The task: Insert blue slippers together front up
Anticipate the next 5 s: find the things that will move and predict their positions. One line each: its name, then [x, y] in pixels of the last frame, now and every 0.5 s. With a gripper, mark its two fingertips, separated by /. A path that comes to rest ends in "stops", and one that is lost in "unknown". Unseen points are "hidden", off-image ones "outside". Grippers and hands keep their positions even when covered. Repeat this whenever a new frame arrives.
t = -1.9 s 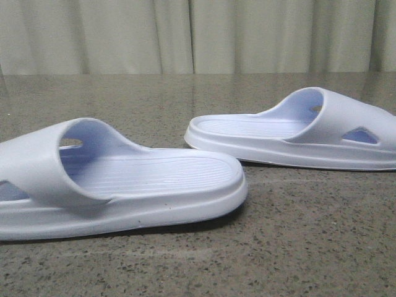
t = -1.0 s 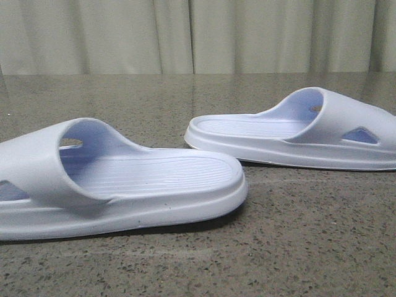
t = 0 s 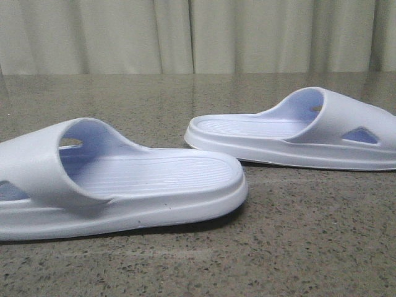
pale blue slipper: [102, 184] [102, 184] [102, 184] [102, 184] [102, 184] [102, 184] [102, 184] [102, 184] [102, 184] [108, 183] [121, 142]

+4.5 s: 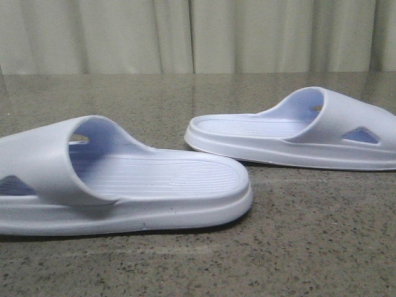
pale blue slipper: [108, 183] [121, 142] [135, 101] [146, 59] [147, 22] [145, 24] [144, 25] [142, 26] [142, 26] [139, 28] [135, 35]
pale blue slipper: [303, 133] [303, 133] [303, 133] [303, 133] [303, 133] [303, 133] [303, 133] [303, 133] [306, 124] [322, 65] hidden

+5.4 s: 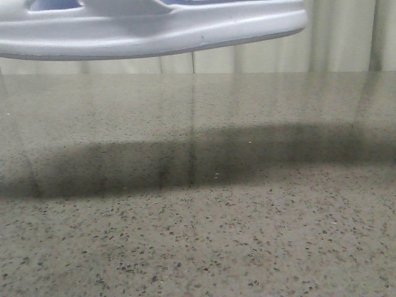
pale blue slipper: [130, 17] [136, 14] [143, 10] [144, 19] [147, 25] [151, 18] [156, 9] [159, 7] [162, 9] [158, 19] [144, 53]
pale blue slipper: hidden hidden hidden [272, 0] [278, 2] hidden hidden hidden hidden [282, 6] [272, 46]

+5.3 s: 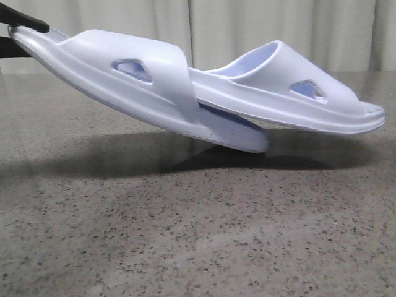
pale blue slipper: [137, 88] [133, 108] [129, 127] [130, 133] stops
pale blue slipper: [269, 92] [261, 97] [252, 100] [248, 99] stops
left gripper: [48, 28]/[37, 53] [45, 47]/[24, 90] [35, 64]/[11, 122] [6, 69]/[0, 127] outside outside outside outside outside outside outside

